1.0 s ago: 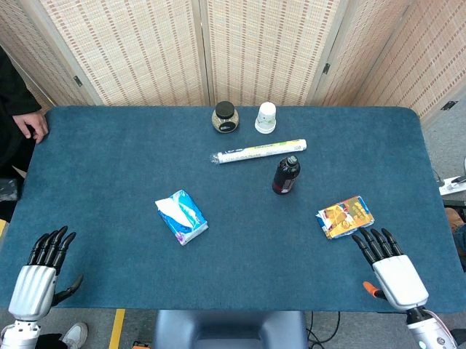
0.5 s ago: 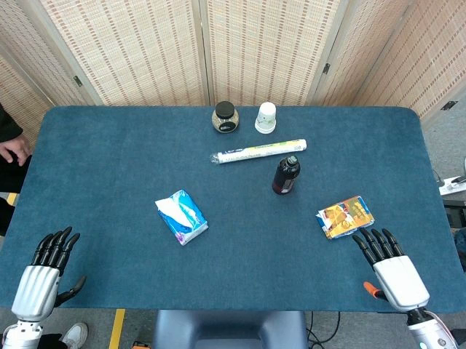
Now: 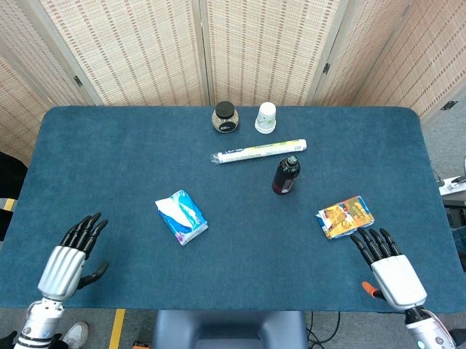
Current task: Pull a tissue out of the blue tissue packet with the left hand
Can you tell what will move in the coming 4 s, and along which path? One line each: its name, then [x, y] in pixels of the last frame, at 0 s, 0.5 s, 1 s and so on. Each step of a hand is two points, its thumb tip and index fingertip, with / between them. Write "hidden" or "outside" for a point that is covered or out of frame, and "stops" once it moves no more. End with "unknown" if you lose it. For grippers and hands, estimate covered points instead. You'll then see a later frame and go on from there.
blue tissue packet: [183, 217] [183, 217] [183, 217] [183, 217] [183, 217] [182, 223] [183, 227] stops
white tissue: [173, 211] [173, 211] [173, 211] [173, 211] [172, 209] [170, 205] [167, 198] [128, 214] [105, 242]
left robot hand: [108, 262]/[107, 221] [153, 245]/[162, 216] [171, 239]/[183, 213] [179, 230]/[187, 215] [181, 224]/[184, 220] [169, 216]/[173, 212] [147, 198]/[151, 194] [94, 218]/[99, 214] [78, 241]/[81, 226]
right robot hand: [363, 283]/[351, 236] [363, 283]/[352, 235] [362, 284]/[349, 236] [361, 284]/[349, 237] [360, 286]/[347, 239] [359, 287]/[345, 240] [359, 289]/[344, 242] [360, 288]/[345, 242] [361, 287]/[347, 240]
human hand: outside outside [6, 139]/[19, 140] [0, 153]/[3, 156] outside outside outside outside outside

